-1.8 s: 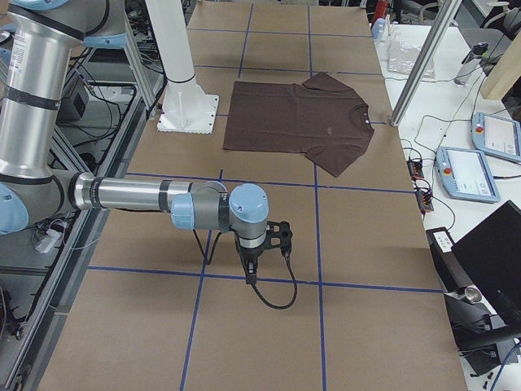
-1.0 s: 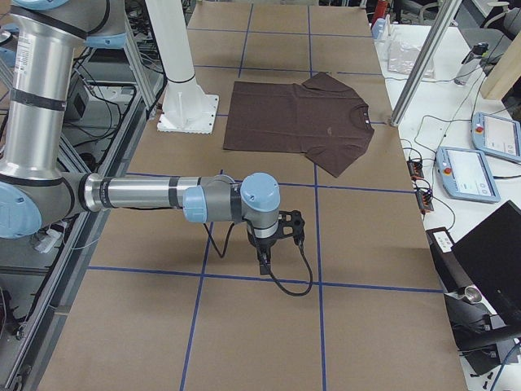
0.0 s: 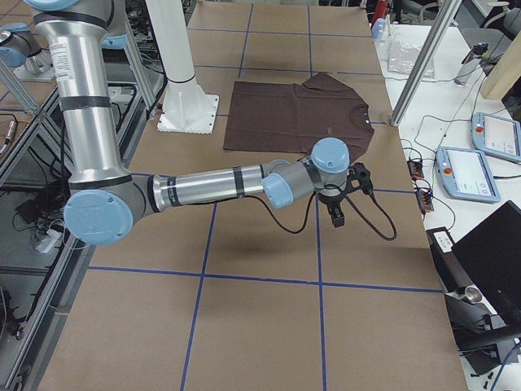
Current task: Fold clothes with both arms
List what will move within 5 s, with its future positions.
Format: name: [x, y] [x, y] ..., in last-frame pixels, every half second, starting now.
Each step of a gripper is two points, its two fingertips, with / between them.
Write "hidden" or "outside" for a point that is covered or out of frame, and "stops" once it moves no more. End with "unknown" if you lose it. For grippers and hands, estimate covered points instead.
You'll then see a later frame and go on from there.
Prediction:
robot's right gripper: [327, 194]/[336, 218] [342, 159]/[344, 178] [340, 153]/[340, 167] [337, 159]/[336, 172] [336, 166]/[335, 176] [335, 168]/[335, 178] [336, 169]/[336, 179] [337, 171]/[337, 176] [340, 159]/[340, 159] [335, 141]/[335, 141] [334, 135]/[334, 135]

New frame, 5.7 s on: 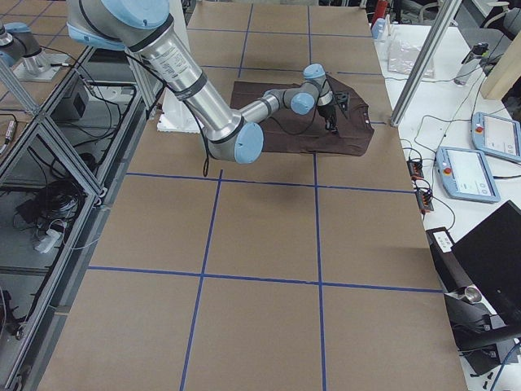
robot's left gripper: outside outside outside [322, 15]/[315, 21] [323, 42]/[322, 45] [325, 62]/[325, 66] [326, 68]/[327, 72] [324, 72]/[325, 76] stops
robot's right gripper: [335, 133]/[335, 134] [337, 131]/[337, 131] [346, 126]/[347, 136] [352, 139]/[357, 156] [356, 169]/[364, 189] [355, 179]/[365, 201] stops

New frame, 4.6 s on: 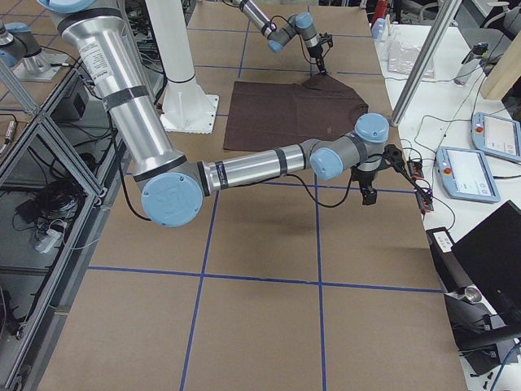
robot's left gripper: [324, 73]/[324, 77] [324, 75]/[324, 75] [325, 75]/[325, 75] [324, 87]/[324, 87] [325, 92]/[325, 92] [325, 90]/[325, 93] [317, 77]/[316, 86] [291, 78]/[289, 85] [259, 76]/[257, 82] [238, 83]/[238, 87] [237, 82]/[237, 86]
robot's right gripper: [355, 181]/[365, 203] [355, 181]/[365, 203] [355, 181]/[365, 203] [355, 181]/[365, 203] [355, 181]/[364, 202] [355, 178]/[364, 200] [333, 156]/[336, 177] [282, 133]/[278, 152] [243, 130]/[237, 146] [234, 128]/[227, 144] [233, 127]/[226, 143]

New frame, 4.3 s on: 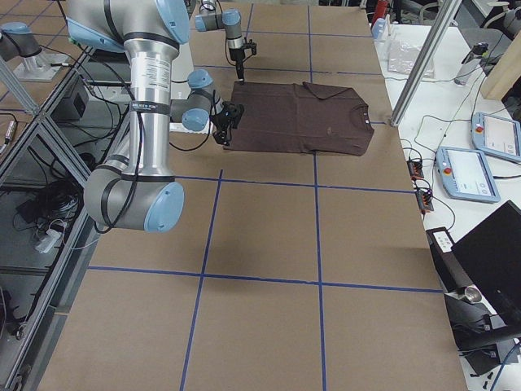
robot's right gripper: [235, 129]/[228, 145] [234, 127]/[226, 143] [233, 127]/[226, 143] [233, 127]/[226, 143] [232, 128]/[225, 143] [228, 134]/[223, 144] [226, 142]/[221, 151] [227, 143]/[223, 151] [226, 144]/[223, 152] stops

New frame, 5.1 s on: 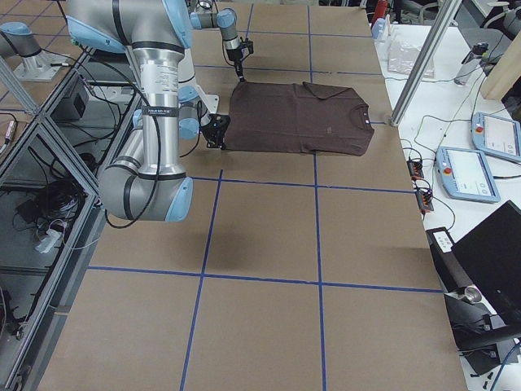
dark brown T-shirt: [298, 118] [295, 116] [291, 114] [277, 109] [284, 111] [292, 113] [297, 115] stops
robot's left gripper: [242, 82]/[242, 83] [242, 82]/[242, 82] [233, 64]/[233, 64] [222, 41]/[222, 41] [249, 53]/[249, 53] [287, 51]/[287, 52] [306, 64]/[306, 64] [313, 75]/[313, 75] [316, 81]/[316, 81] [316, 81]/[316, 81] [317, 77]/[315, 82]
robot's right gripper: [224, 147]/[223, 150] [224, 147]/[224, 147] [220, 126]/[219, 127] [213, 102]/[213, 103] [240, 101]/[240, 101] [270, 112]/[269, 112] [292, 121]/[292, 122] [310, 131]/[310, 132] [319, 139]/[319, 139] [320, 144]/[319, 144] [322, 140]/[320, 145]

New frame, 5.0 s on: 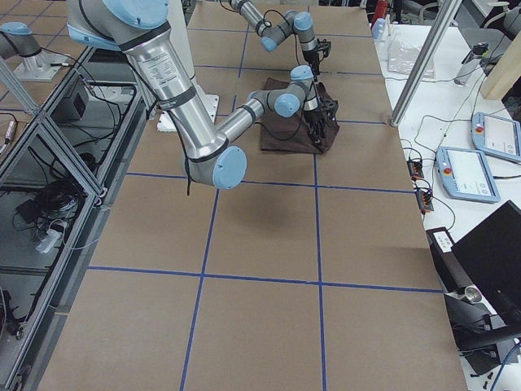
dark brown T-shirt: [299, 116] [299, 116] [299, 116] [299, 116] [299, 116] [298, 114] [303, 110] [315, 106] [327, 101] stops
robot's left gripper: [317, 77]/[315, 82] [301, 64]/[297, 72] [278, 72]/[277, 76] [269, 81]/[269, 84] [267, 83]/[267, 85] [269, 82]/[269, 82] [298, 72]/[298, 72] [338, 74]/[338, 75] [352, 71]/[352, 71] [349, 66]/[349, 69] [348, 59]/[345, 70]
robot's right gripper: [322, 140]/[320, 145] [324, 128]/[319, 142] [324, 128]/[319, 142] [324, 128]/[319, 143] [324, 129]/[319, 143] [324, 129]/[319, 143] [324, 128]/[319, 143] [324, 127]/[319, 141] [322, 124]/[317, 138] [318, 122]/[313, 136] [326, 115]/[320, 127]

